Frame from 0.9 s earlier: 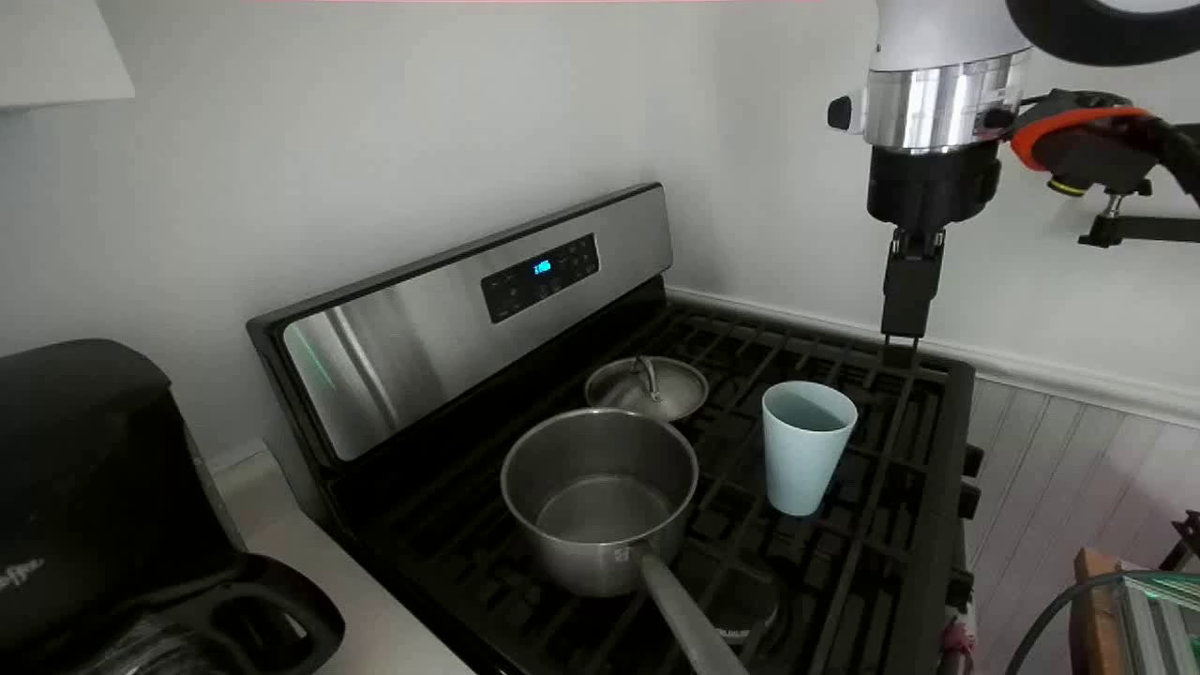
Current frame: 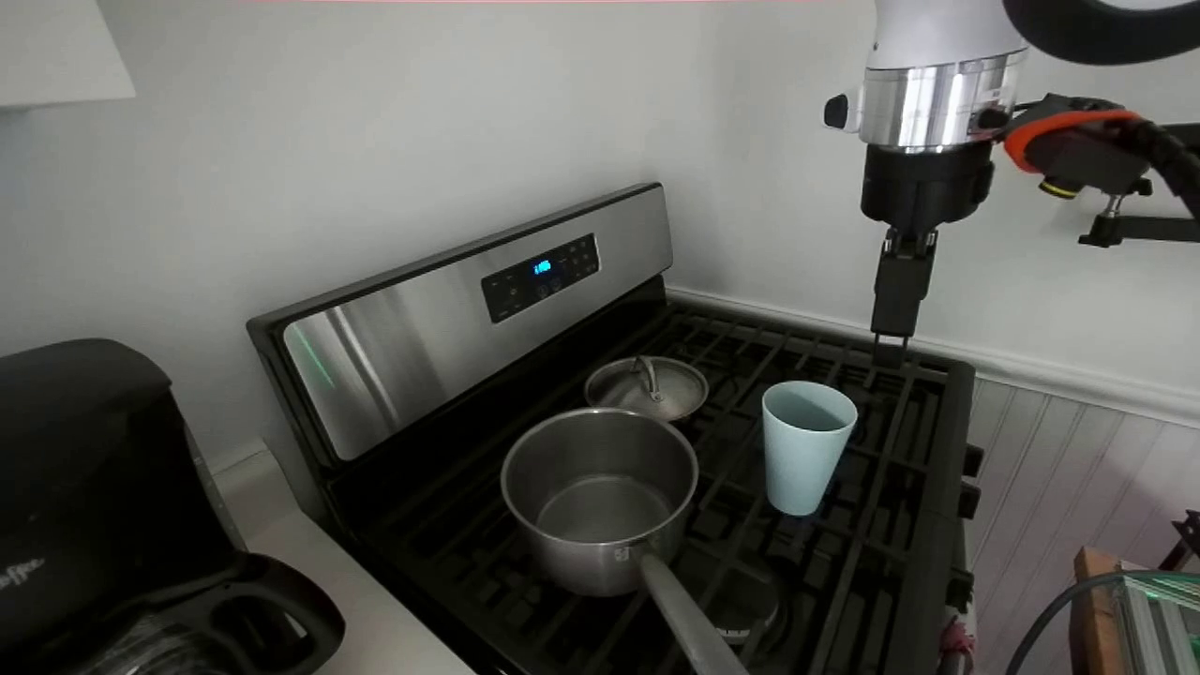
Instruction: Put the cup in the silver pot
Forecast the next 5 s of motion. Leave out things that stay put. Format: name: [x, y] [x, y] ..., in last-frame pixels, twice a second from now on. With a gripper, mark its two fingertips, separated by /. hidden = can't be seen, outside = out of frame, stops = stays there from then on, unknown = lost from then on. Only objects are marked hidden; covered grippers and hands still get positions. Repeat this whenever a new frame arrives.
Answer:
light blue plastic cup: [806, 446] [806, 446] [806, 446] [806, 446] [806, 446] [806, 446] [806, 446] [811, 443] [800, 399] [777, 344] [731, 336]
gripper: [899, 312]/[887, 361] [847, 334]/[828, 383] [820, 372]/[800, 425] [821, 392]/[805, 449] [821, 388]/[822, 445] [819, 392]/[829, 449] [822, 424]/[831, 460] [829, 445]/[830, 449] [821, 410]/[822, 414] [793, 331]/[794, 334] [780, 326]/[780, 330]

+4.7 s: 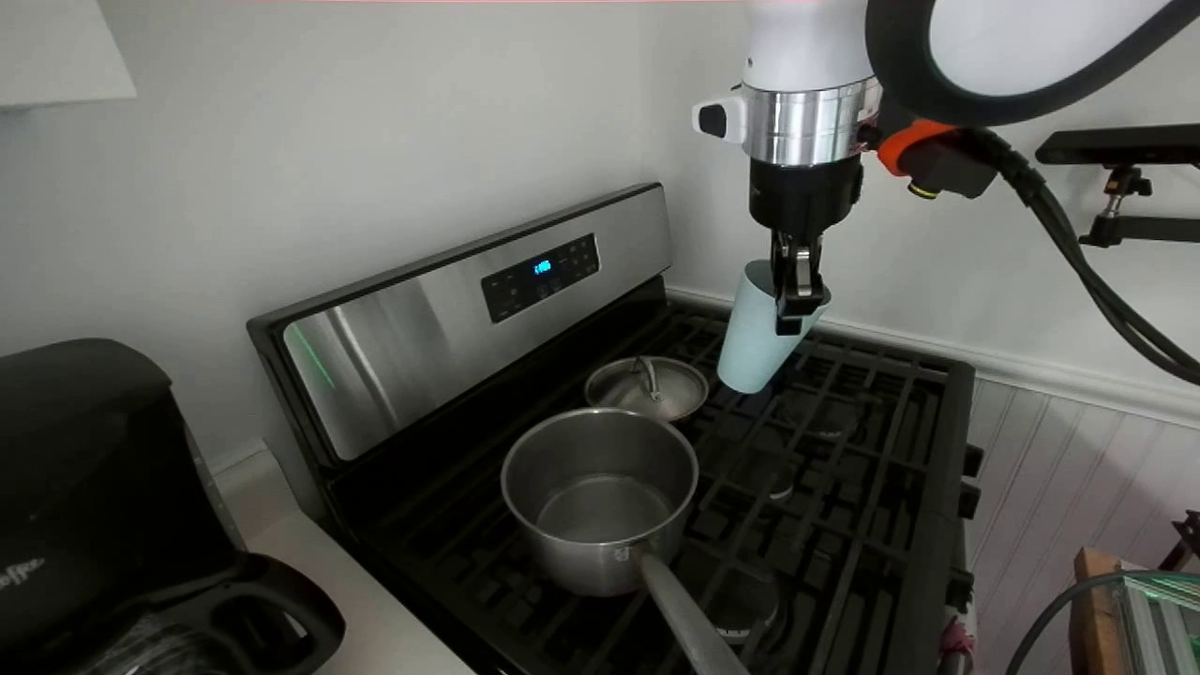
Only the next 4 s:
light blue plastic cup: [767, 326] [700, 344] [633, 362] [582, 381] [594, 399] [600, 433] [600, 454] [598, 470] [598, 471]
gripper: [787, 325]/[787, 329] [740, 333]/[742, 336] [627, 337]/[629, 341] [606, 373]/[608, 377] [621, 393]/[623, 397] [626, 427]/[629, 431] [623, 454]/[626, 459] [606, 437]/[629, 471] [582, 354]/[622, 422]

